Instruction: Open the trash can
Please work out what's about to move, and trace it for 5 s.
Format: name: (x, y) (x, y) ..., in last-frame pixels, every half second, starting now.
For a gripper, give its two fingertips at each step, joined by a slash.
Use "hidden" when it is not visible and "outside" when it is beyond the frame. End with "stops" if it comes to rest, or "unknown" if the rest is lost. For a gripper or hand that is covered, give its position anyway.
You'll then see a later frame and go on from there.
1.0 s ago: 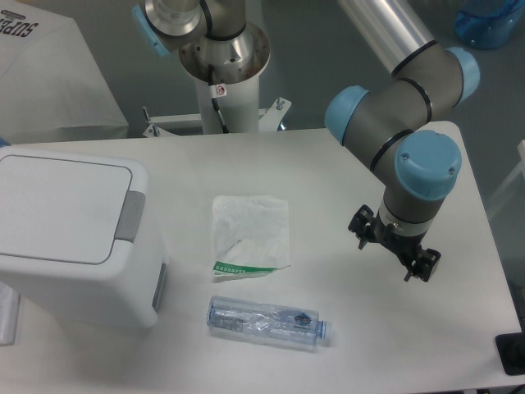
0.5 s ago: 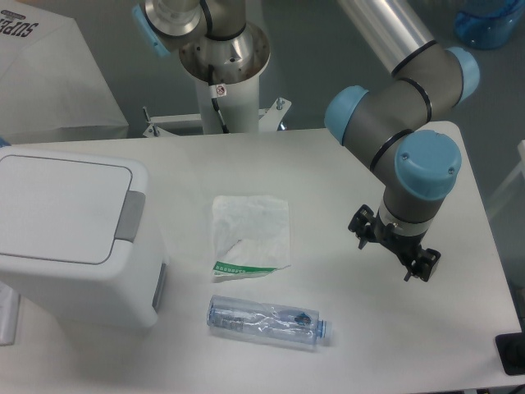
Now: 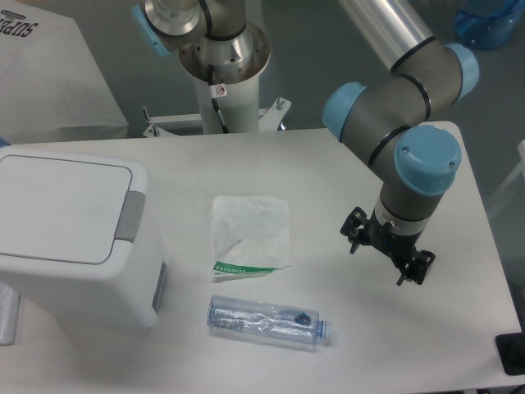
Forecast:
gripper: (401, 278)/(358, 248) (372, 284)/(324, 259) (310, 283)/(257, 261) (259, 264)/(200, 243) (203, 244)/(143, 219) (199, 243)/(141, 219) (191, 246)/(134, 220) (190, 246)/(134, 221) (190, 247)/(134, 222) (190, 247)/(134, 222) (246, 250)/(186, 229)

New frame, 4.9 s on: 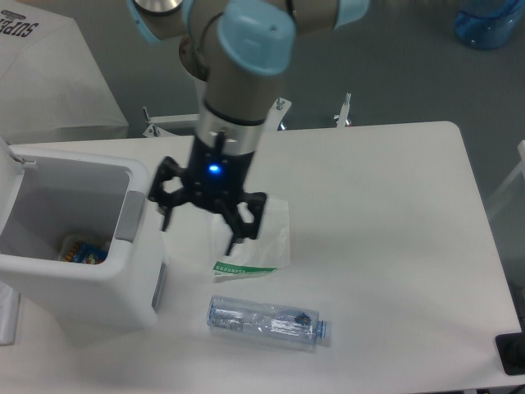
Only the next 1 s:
gripper: (226, 248)/(168, 226) (326, 258)/(267, 244) (412, 283)/(357, 268)

